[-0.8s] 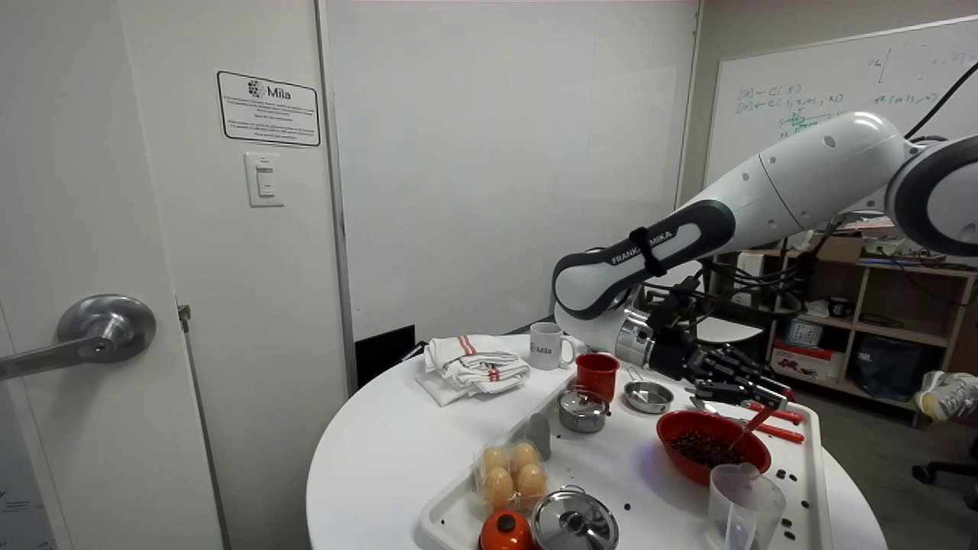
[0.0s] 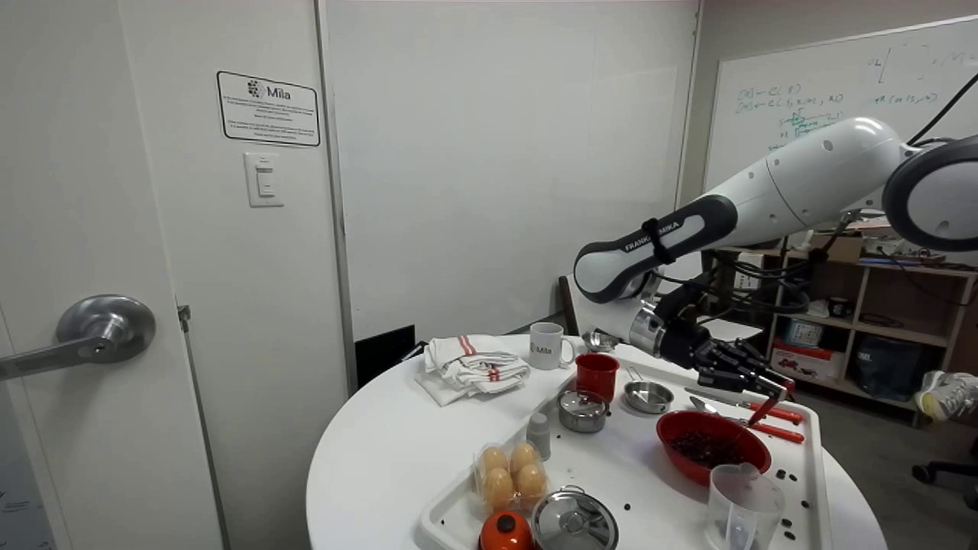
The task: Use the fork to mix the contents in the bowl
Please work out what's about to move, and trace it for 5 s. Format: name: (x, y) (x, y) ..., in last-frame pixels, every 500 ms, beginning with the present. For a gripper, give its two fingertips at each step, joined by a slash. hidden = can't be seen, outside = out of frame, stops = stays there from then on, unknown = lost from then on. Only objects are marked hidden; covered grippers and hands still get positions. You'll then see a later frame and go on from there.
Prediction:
red-handled fork: (758, 417) (758, 417) (762, 424) (766, 431) (765, 437) (753, 435) (741, 433) (729, 427) (717, 411) (738, 407) (770, 407)
red bowl of dark beans: (714, 449) (714, 449) (714, 449) (714, 449) (712, 449) (704, 449) (696, 449) (690, 448) stops
gripper: (795, 390)/(791, 397) (796, 390)/(791, 397) (788, 393)/(784, 400) (789, 393)/(784, 401) (815, 419)/(811, 427) (818, 435)/(814, 444) (796, 432)/(793, 441) (772, 411)/(767, 419) (760, 397)/(754, 403) (777, 384)/(773, 390) (828, 378)/(829, 385)

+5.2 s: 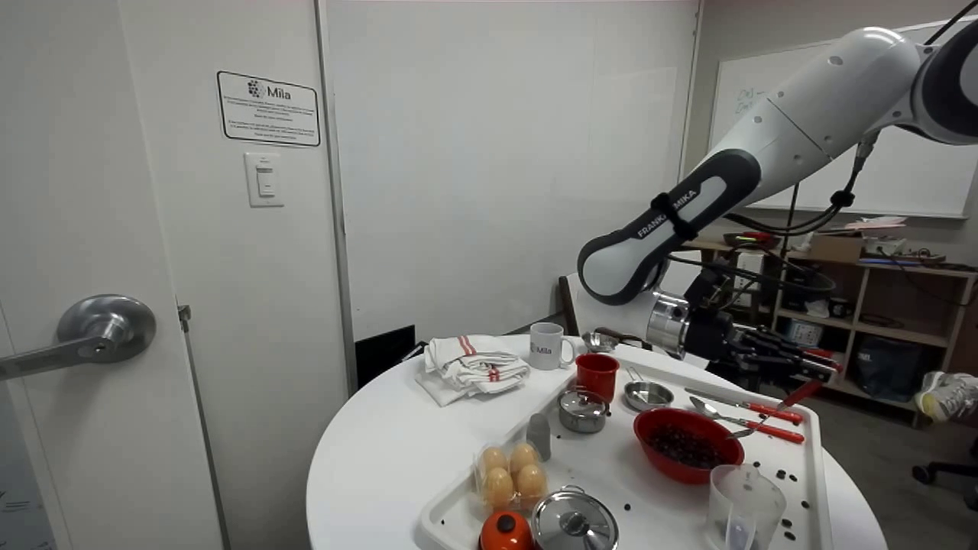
red-handled fork: (781, 405) (762, 381) (793, 398) (827, 419) (805, 418) (768, 411) (748, 415) (757, 427) (762, 434) (763, 446) (765, 455)
gripper: (837, 371)/(837, 378) (820, 366)/(817, 372) (860, 387)/(856, 392) (904, 424)/(901, 430) (874, 426)/(872, 432) (819, 415)/(814, 420) (798, 422)/(793, 428) (811, 434)/(807, 440) (813, 435)/(811, 443) (818, 457)/(816, 465) (818, 468)/(816, 475)

